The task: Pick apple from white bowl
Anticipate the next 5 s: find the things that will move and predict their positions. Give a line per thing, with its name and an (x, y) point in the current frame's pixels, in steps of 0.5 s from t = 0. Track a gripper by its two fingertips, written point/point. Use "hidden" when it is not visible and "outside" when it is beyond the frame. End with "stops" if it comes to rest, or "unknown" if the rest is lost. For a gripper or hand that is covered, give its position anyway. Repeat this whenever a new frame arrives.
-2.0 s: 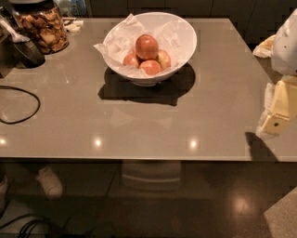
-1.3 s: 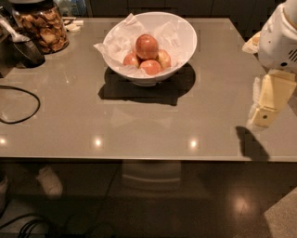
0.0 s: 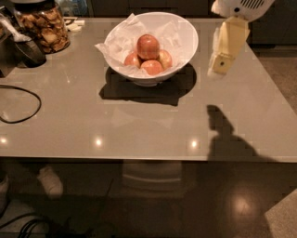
robot gripper: (214, 77)/(216, 48) (202, 69)/(204, 41) (190, 61)/(193, 33) (176, 50)/(179, 24) (168, 45)/(171, 20) (150, 46)/(155, 21) (136, 48)/(141, 25) (133, 50)/(138, 28) (135, 55)/(140, 32) (140, 61)/(144, 38) (144, 66)/(148, 43)

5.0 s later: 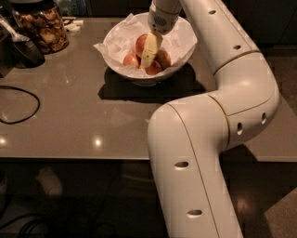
red apple: (147, 47) (147, 46) (146, 46) (146, 46) (146, 46) (141, 44) (128, 38) (124, 40) (123, 34) (125, 23) (127, 14)
robot gripper: (144, 66)/(148, 43) (144, 66)/(148, 44) (144, 65)/(148, 46) (144, 65)/(148, 48) (144, 66)/(147, 49) (139, 62)/(144, 46) (126, 53)/(134, 40) (120, 55)/(129, 42) (119, 49)/(129, 36) (121, 40)/(130, 26) (123, 31)/(132, 18)

